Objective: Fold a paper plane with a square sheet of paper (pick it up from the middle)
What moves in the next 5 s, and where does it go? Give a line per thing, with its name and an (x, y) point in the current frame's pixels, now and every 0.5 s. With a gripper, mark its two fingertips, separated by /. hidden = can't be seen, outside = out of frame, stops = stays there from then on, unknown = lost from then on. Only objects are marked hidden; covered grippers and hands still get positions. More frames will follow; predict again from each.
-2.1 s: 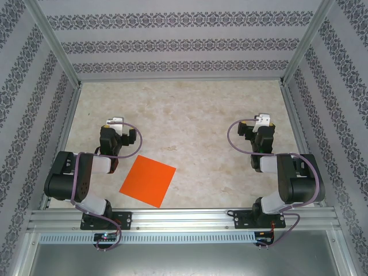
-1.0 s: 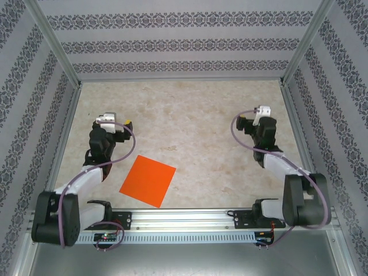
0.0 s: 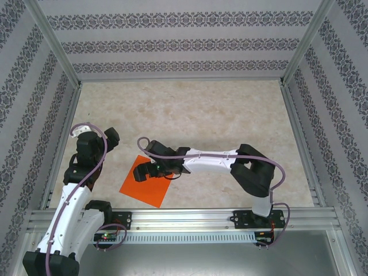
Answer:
orange paper sheet: (148, 181) (155, 175) (181, 155) (181, 155) (185, 157) (189, 158) (189, 158) (188, 157) (184, 153) (179, 149) (187, 152)
robot's left gripper: (92, 143)/(111, 132) (100, 144)/(119, 134) (124, 148)/(141, 142) (114, 150)/(133, 143) (121, 148)/(140, 142) (136, 152)/(154, 149) (135, 151)/(153, 148) (139, 150)/(156, 147) (139, 150)/(156, 147) (139, 150)/(156, 147) (145, 147)/(162, 144)
robot's right gripper: (138, 177)/(156, 173) (151, 176)/(169, 172) (179, 153)/(196, 148) (152, 157)/(168, 155) (164, 172)/(180, 172) (176, 158)/(196, 155) (177, 158)/(196, 155) (177, 161)/(195, 158) (178, 160)/(192, 158) (176, 149)/(183, 150) (185, 150)/(192, 154)

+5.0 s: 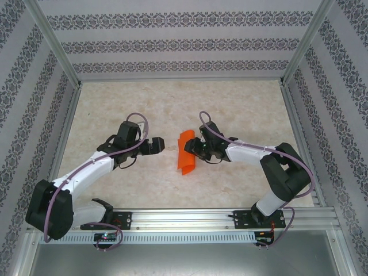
robot's left gripper: (145, 147)/(162, 144) (159, 147)/(174, 147) (163, 149)/(176, 149) (163, 149)/(175, 148) (166, 148)/(174, 148) (175, 148)/(176, 148) (178, 149)/(178, 149) (182, 149)/(182, 149) (185, 152)/(185, 152) stops
robot's right gripper: (185, 149)/(192, 153) (190, 155)/(201, 160) (191, 157)/(203, 160) stops

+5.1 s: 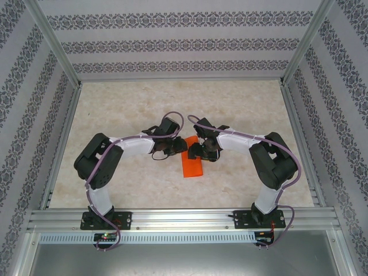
robot's left gripper: (182, 151)/(186, 149) (172, 136)/(177, 134) (175, 143)/(178, 142) (183, 151)/(183, 151) (184, 154)/(185, 154) stops
robot's right gripper: (191, 159)/(204, 160) (192, 159)/(204, 161) (192, 159)/(204, 161) (192, 160)/(204, 161) (192, 159)/(204, 161) (192, 155)/(205, 157) (192, 148)/(193, 148) (193, 158)/(195, 158) (194, 159)/(196, 160) (196, 164)/(198, 165) (195, 166)/(197, 167)

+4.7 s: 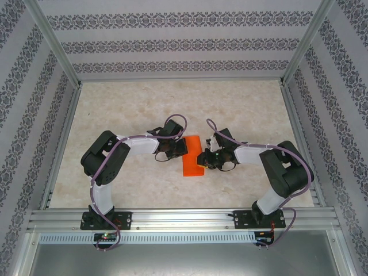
robot's right gripper: (196, 164)/(198, 165) (196, 170)/(198, 171) (197, 171)/(200, 172) (197, 162)/(200, 163) (196, 158)/(199, 159) (195, 151)/(198, 152) (195, 151)/(198, 152) (195, 144)/(198, 146) (195, 141)/(198, 143) (196, 140)/(199, 141) (195, 136)/(198, 138)

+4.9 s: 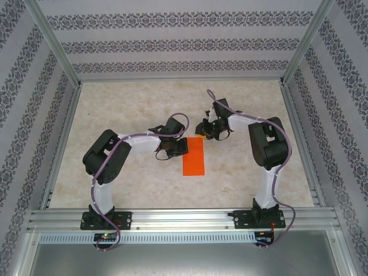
robot's left gripper: (185, 153)/(186, 153) (185, 153)/(186, 153) (185, 153)/(186, 153) (185, 153)/(186, 153) (186, 153)/(186, 153) (185, 154)/(187, 153) (178, 154)/(185, 152) (178, 158)/(185, 156) stops
robot's right gripper: (195, 134)/(198, 136) (196, 134)/(199, 136) (196, 138)/(198, 140) (195, 149)/(198, 150) (198, 166)/(201, 167) (198, 174)/(202, 176) (200, 157)/(207, 160) (197, 157)/(204, 159) stops

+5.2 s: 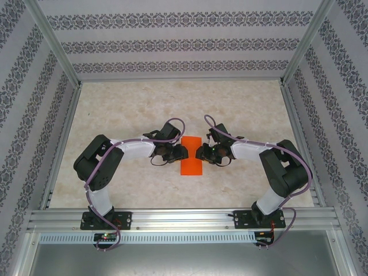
robot's left gripper: (180, 160)/(186, 158) (182, 159)/(187, 158) (185, 158)/(189, 157) (186, 155)/(188, 154) (187, 154)/(189, 153) (187, 154)/(189, 153) (184, 153)/(188, 152) (166, 146)/(172, 143) (168, 164)/(171, 163) (188, 165)/(190, 165) (185, 165)/(187, 165)
robot's right gripper: (196, 158)/(201, 160) (196, 158)/(201, 160) (196, 157)/(202, 160) (198, 157)/(206, 157) (183, 174)/(193, 166) (183, 171)/(189, 165) (187, 167)/(187, 167) (182, 165)/(182, 165) (189, 162)/(190, 162) (200, 161)/(200, 161) (198, 161)/(198, 161)

